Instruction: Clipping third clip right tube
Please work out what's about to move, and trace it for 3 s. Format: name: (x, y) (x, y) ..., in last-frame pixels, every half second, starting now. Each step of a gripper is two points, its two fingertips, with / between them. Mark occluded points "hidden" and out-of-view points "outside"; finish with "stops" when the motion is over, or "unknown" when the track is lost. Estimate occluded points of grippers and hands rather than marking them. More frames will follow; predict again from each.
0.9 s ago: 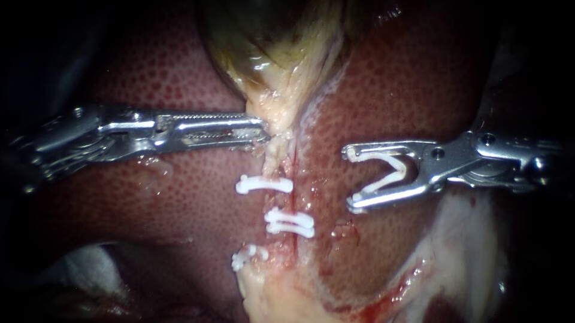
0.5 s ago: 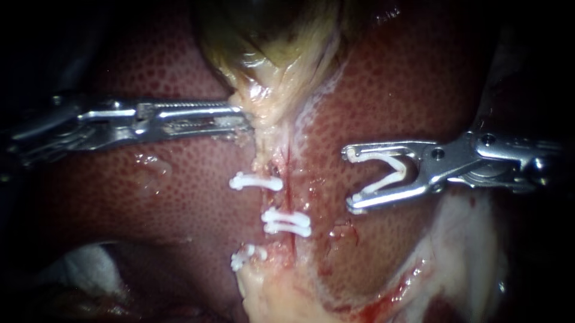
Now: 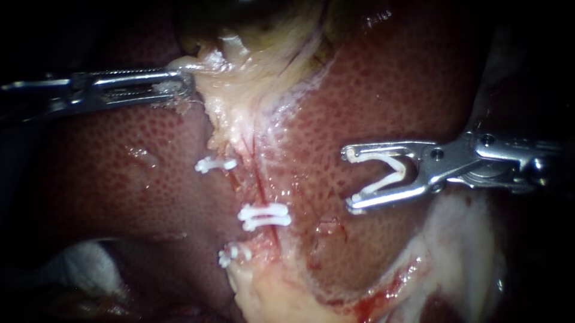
white surgical clip: (379, 171) (348, 172) (312, 174) (288, 181) (273, 190) (266, 190) (263, 186)
left gripper: (190, 71)/(193, 92) (191, 75)/(194, 94) (192, 77)/(195, 96) (194, 78)/(197, 96) stops
right gripper: (341, 152)/(346, 207) (314, 152)/(316, 205) (282, 155)/(282, 203) (259, 164)/(258, 208) (244, 174)/(241, 218) (240, 174)/(234, 217) (234, 179)/(231, 201)

